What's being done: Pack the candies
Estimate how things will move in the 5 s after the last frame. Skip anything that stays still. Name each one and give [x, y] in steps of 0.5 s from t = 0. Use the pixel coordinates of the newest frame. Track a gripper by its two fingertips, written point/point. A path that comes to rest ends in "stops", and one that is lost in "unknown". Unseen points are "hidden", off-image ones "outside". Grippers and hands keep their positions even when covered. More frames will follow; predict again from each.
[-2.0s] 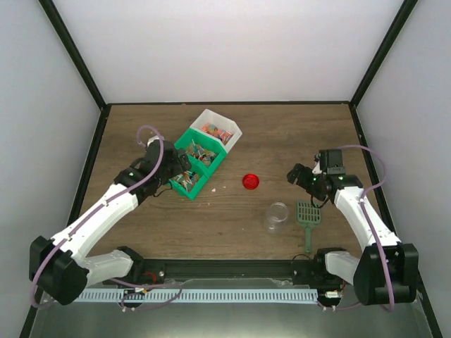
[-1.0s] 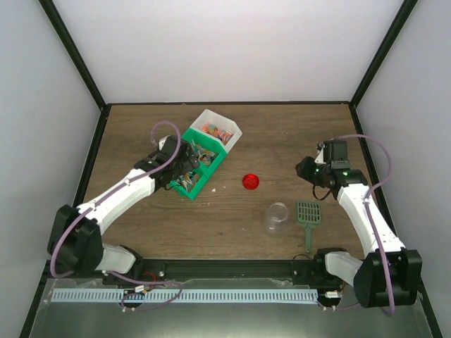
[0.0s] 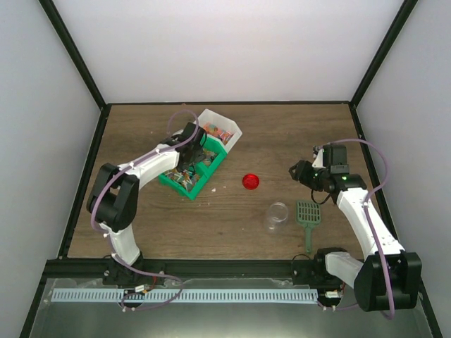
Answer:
green and white candy bins: [200, 154] [201, 154] [210, 148] [215, 146] stops
green slotted scoop: [308, 222] [308, 222] [308, 222] [308, 222] [308, 222] [308, 222] [307, 222] [301, 205] [300, 194] stops
robot's left gripper: [183, 162]/[199, 154] [185, 161]/[196, 156] [191, 152]/[201, 149] [196, 146]/[212, 146] [198, 141]/[220, 140] [202, 136]/[224, 135] [199, 141]/[221, 140] [194, 149]/[216, 148] [192, 151]/[215, 150] [192, 152]/[214, 151] [188, 157]/[210, 156]
robot's right gripper: [290, 169]/[301, 175] [290, 171]/[301, 177] [290, 172]/[302, 178] [297, 171]/[318, 186] [303, 187]/[324, 205] [297, 201]/[316, 221] [294, 205]/[312, 226] [291, 188]/[308, 206] [297, 173]/[317, 189] [297, 166]/[316, 177] [291, 173]/[310, 186]

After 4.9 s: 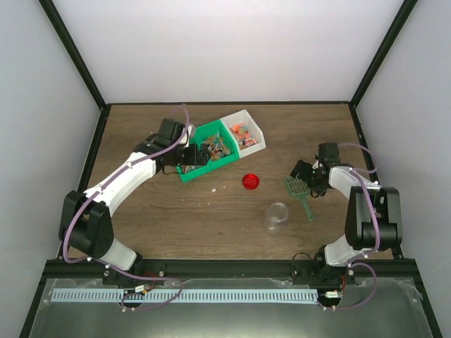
green slotted scoop: [299, 194] [292, 195] [292, 195] [290, 196] [292, 196] [291, 188] [273, 157] [254, 153] [252, 152] stops
robot's left gripper: [188, 156]/[211, 155] [186, 163]/[209, 162] [187, 164]/[209, 162] [186, 164]/[209, 162] [186, 166]/[208, 164] [187, 166]/[210, 164] [208, 153]/[226, 150] [228, 148]/[238, 149] [244, 151]/[250, 152] [250, 149]/[255, 150] [254, 152]/[256, 152]
robot's right gripper: [292, 173]/[312, 186] [286, 174]/[305, 186] [281, 177]/[304, 183] [277, 185]/[301, 188] [280, 186]/[302, 189] [281, 178]/[303, 181] [265, 147]/[284, 152] [251, 141]/[260, 152] [250, 137]/[257, 148] [249, 143]/[256, 154] [249, 142]/[255, 153]

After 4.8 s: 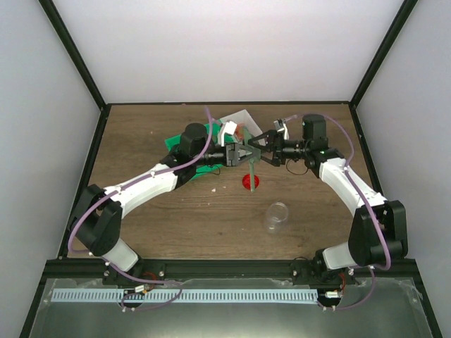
green slotted scoop: [251, 154] [251, 154] [249, 152] [245, 140] [242, 141] [239, 143] [241, 142] [253, 140] [267, 137] [281, 135] [281, 138]
robot's left gripper: [254, 152]/[257, 152] [255, 151]/[256, 151] [255, 150]/[256, 150] [250, 136]/[252, 136] [240, 136]/[242, 135] [244, 142]/[246, 140] [245, 143]/[247, 141] [234, 144]/[253, 134] [253, 172]/[273, 177] [260, 194]/[278, 204] [260, 198]/[278, 209]
robot's right gripper: [249, 143]/[255, 153] [249, 143]/[255, 153] [252, 140]/[259, 152] [258, 143]/[268, 151] [250, 156]/[266, 157] [245, 162]/[257, 162] [247, 163]/[249, 163] [248, 163]/[250, 163] [277, 148]/[279, 148] [285, 149]/[287, 150] [286, 151]/[288, 152]

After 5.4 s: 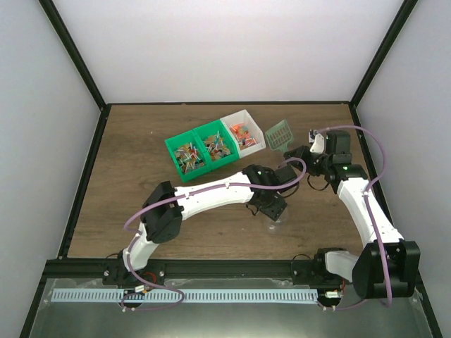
green slotted scoop: [280, 141] [280, 142] [279, 144] [278, 147] [275, 150] [273, 151] [272, 152] [271, 153] stops
clear plastic jar: [276, 218] [272, 221] [257, 214] [234, 204] [214, 198] [212, 196] [211, 197] [211, 199] [211, 203] [211, 208] [215, 210]
robot's left gripper: [260, 202]/[276, 213] [261, 205]/[268, 211] [251, 206]/[253, 207] [219, 187]/[223, 188] [203, 185]/[217, 189] [194, 191]/[218, 192] [190, 187]/[208, 183] [189, 192]/[202, 190] [191, 193]/[204, 190] [194, 202]/[205, 197] [204, 210]/[212, 206]
robot's right gripper: [286, 154]/[287, 155] [286, 156]/[287, 157] [285, 158]/[287, 159] [283, 160]/[285, 161] [282, 163]/[284, 164] [280, 164]/[282, 165] [280, 165]/[281, 166] [279, 167]/[281, 167] stops

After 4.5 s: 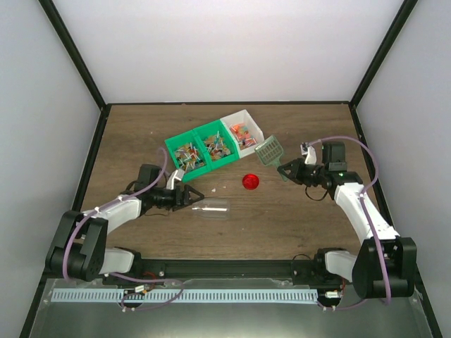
green slotted scoop: [271, 155] [271, 156] [271, 156] [270, 157] [270, 158] [270, 158] [270, 158] [269, 158] [268, 156] [267, 153] [262, 150]
clear plastic jar: [211, 208] [215, 210] [217, 207] [208, 185] [191, 185] [201, 191] [212, 197] stops
robot's left gripper: [194, 202]/[204, 197] [204, 210]/[212, 206] [213, 204]/[214, 203] [211, 176]/[212, 175] [197, 182]/[198, 182] [201, 191]/[202, 191] [218, 196]/[219, 196] [218, 198]/[223, 199] [218, 190]/[227, 192] [224, 169]/[233, 172] [230, 144]/[254, 147]
robot's right gripper: [279, 169]/[281, 169] [279, 170]/[280, 171] [279, 170]/[280, 171] [278, 171]/[280, 171] [277, 171]/[279, 171] [277, 171]/[278, 172] [277, 171]/[278, 172] [277, 171]/[279, 172] [278, 171]/[279, 172] [277, 169]/[278, 170] [272, 163]/[272, 164]

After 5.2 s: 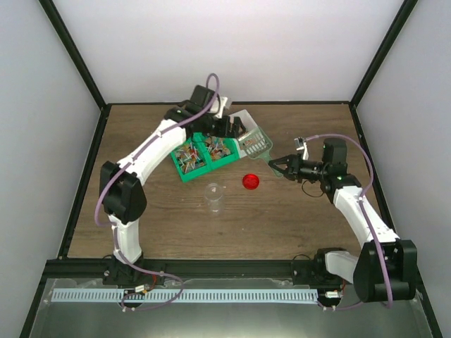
green slotted scoop: [259, 148] [258, 146] [257, 144] [256, 143] [256, 144] [256, 143] [256, 142] [257, 139] [259, 136] [261, 133] [260, 139]
robot's left gripper: [223, 130]/[244, 130] [235, 138]/[245, 137] [242, 135]/[246, 135] [245, 136]/[246, 136] [246, 139]/[246, 138] [246, 139]/[247, 139] [247, 140]/[249, 138] [220, 129]/[232, 123] [198, 141]/[215, 136] [196, 149]/[212, 145] [200, 145]/[206, 144]
robot's right gripper: [270, 163]/[270, 164] [267, 160]/[268, 161] [265, 154]/[265, 154] [265, 157]/[266, 158] [265, 155]/[266, 157] [265, 156]/[265, 157] [264, 157]/[265, 157] [266, 148]/[267, 150] [267, 139]/[268, 141] [263, 137]/[264, 139] [257, 139]/[257, 141]

